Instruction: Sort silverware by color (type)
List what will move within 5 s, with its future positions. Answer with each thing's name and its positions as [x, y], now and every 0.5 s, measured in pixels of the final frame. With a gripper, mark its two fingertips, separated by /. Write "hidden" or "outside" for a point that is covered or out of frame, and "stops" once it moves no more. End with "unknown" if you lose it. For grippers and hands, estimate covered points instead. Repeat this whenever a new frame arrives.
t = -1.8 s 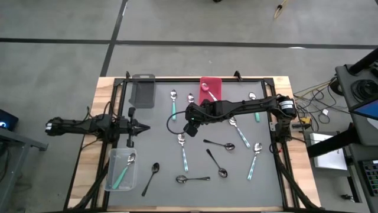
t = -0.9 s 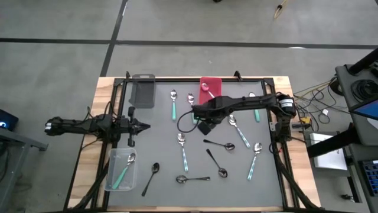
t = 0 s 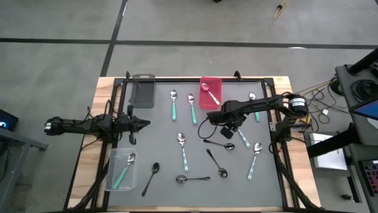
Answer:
black metal spoon: [220, 144] [220, 144] [220, 144] [220, 144] [220, 144] [220, 144] [213, 135] [196, 124] [183, 118] [176, 111] [173, 114]
robot's left gripper: [150, 122]/[150, 122] [150, 122]/[150, 122] [150, 122]/[150, 122] [150, 121]/[150, 121] [150, 121]/[150, 121] [150, 121]/[150, 121] [150, 121]/[150, 121] [150, 118]/[150, 118] [149, 115]/[149, 117] [151, 113]/[153, 117] [156, 117]/[157, 122]
robot's right gripper: [237, 126]/[239, 123] [226, 130]/[229, 127] [217, 133]/[221, 128] [218, 147]/[219, 142] [219, 146]/[220, 142] [219, 145]/[219, 144] [212, 136]/[212, 136] [188, 125]/[188, 125] [181, 120]/[181, 120] [175, 111]/[175, 110] [172, 114]/[172, 113]

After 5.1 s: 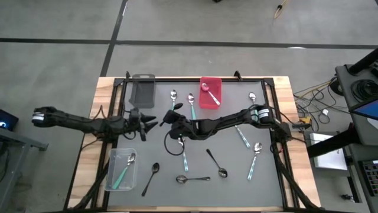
black metal spoon: [172, 114] [169, 115] [166, 115] [163, 116] [162, 113] [161, 111] [160, 109] [160, 108] [161, 110] [161, 110] [164, 113]
robot's left gripper: [156, 118]/[158, 122] [159, 119]/[161, 123] [162, 121]/[162, 122] [164, 120]/[164, 120] [163, 116]/[163, 116] [158, 113]/[158, 113] stops
robot's right gripper: [170, 113]/[170, 113] [164, 115]/[164, 115] [163, 116]/[163, 116] [164, 114]/[162, 114] [166, 110]/[164, 109] [166, 108]/[165, 107] [165, 103]/[165, 102] [179, 99]/[179, 99] [182, 108]/[183, 105] [172, 113]/[174, 106] [168, 109]/[168, 108]

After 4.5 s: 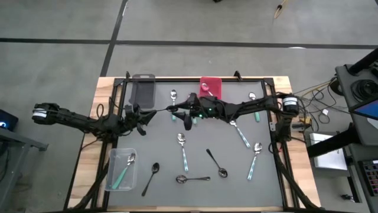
black metal spoon: [161, 110] [164, 113] [168, 115] [172, 116] [176, 117] [170, 119] [168, 121] [167, 121] [165, 118] [161, 117] [157, 117]
robot's left gripper: [157, 111]/[157, 111] [157, 112]/[157, 112] [159, 115]/[159, 117] [159, 116]/[161, 121] [166, 118]/[168, 124] [167, 119]/[169, 125] [167, 117]/[169, 122] [168, 120]/[168, 120] [167, 117]/[167, 117] [164, 116]/[164, 116] [159, 115]/[159, 115]
robot's right gripper: [172, 113]/[174, 106] [168, 109]/[168, 108] [175, 112]/[175, 112] [184, 112]/[184, 112] [180, 113]/[180, 113] [174, 116]/[174, 115] [172, 117]/[172, 117] [171, 117]/[171, 117] [168, 115]/[168, 111] [167, 116]/[167, 112] [165, 114]/[165, 110]

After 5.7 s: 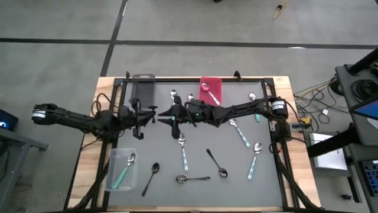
black metal spoon: [153, 114] [152, 112] [154, 113] [157, 113] [161, 109] [163, 107] [163, 106] [163, 106] [161, 103] [150, 93] [139, 82]
robot's left gripper: [156, 112]/[156, 112] [155, 111]/[155, 111] [156, 111]/[156, 111] [158, 111]/[158, 112] [157, 105]/[158, 109] [160, 100]/[162, 104] [162, 101]/[165, 104] [164, 101]/[164, 101] [162, 99]/[162, 99] [156, 89]/[156, 89] [141, 80]/[141, 80]
robot's right gripper: [158, 119]/[158, 116] [152, 122]/[152, 118] [150, 119]/[150, 119] [152, 117]/[152, 117] [159, 108]/[159, 108] [164, 105]/[164, 105] [164, 105]/[164, 105] [163, 105]/[163, 105] [164, 107]/[166, 104] [177, 104]/[179, 99] [182, 99]/[184, 94]

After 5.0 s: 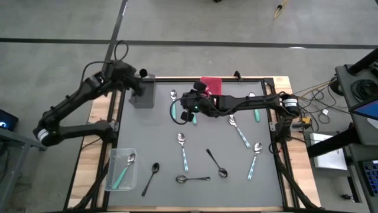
black metal spoon: [139, 82] [138, 83] [138, 85] [138, 86] [139, 87] [141, 87] [142, 87] [142, 87] [143, 88] [143, 88] [146, 95]

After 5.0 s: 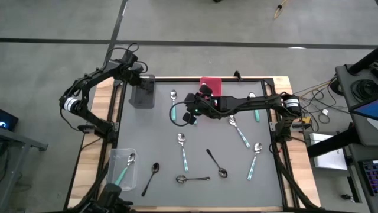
robot's left gripper: [142, 86]/[144, 87] [148, 90]/[150, 91] [152, 106]/[152, 108] [154, 110]/[154, 113] [155, 115]/[155, 118] [157, 115]/[157, 118] stops
robot's right gripper: [187, 103]/[190, 98] [185, 109]/[188, 105] [184, 119]/[186, 115] [191, 140]/[194, 138] [216, 153]/[220, 151] [225, 147]/[229, 144] [223, 141]/[228, 138] [221, 135]/[225, 132] [219, 135]/[223, 132] [208, 135]/[212, 132] [182, 145]/[185, 143]

